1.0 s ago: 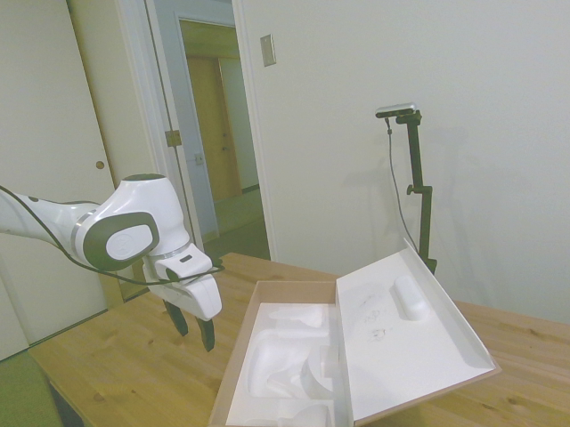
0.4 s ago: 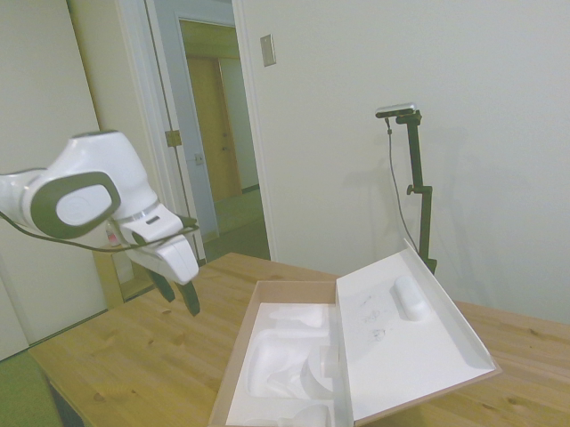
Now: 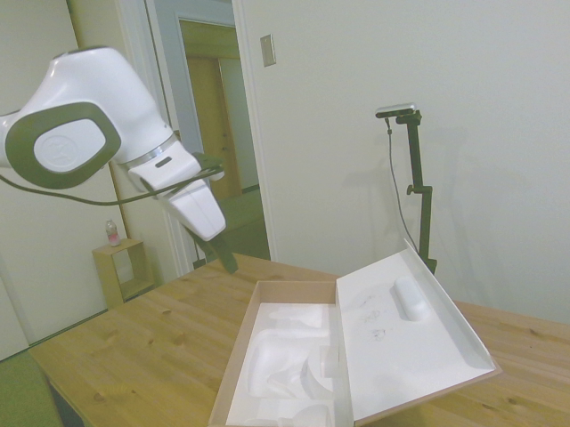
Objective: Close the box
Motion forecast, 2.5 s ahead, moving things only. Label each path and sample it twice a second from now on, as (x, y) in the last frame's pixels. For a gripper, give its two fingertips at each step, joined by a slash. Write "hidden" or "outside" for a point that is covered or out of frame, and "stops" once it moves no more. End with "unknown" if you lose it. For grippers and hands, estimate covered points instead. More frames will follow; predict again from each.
gripper: (226, 268)/(206, 252) (337, 246)/(309, 225) (450, 225)/(410, 207) (552, 270)/(499, 246) (557, 321)/(509, 292) (464, 315)/(435, 284)

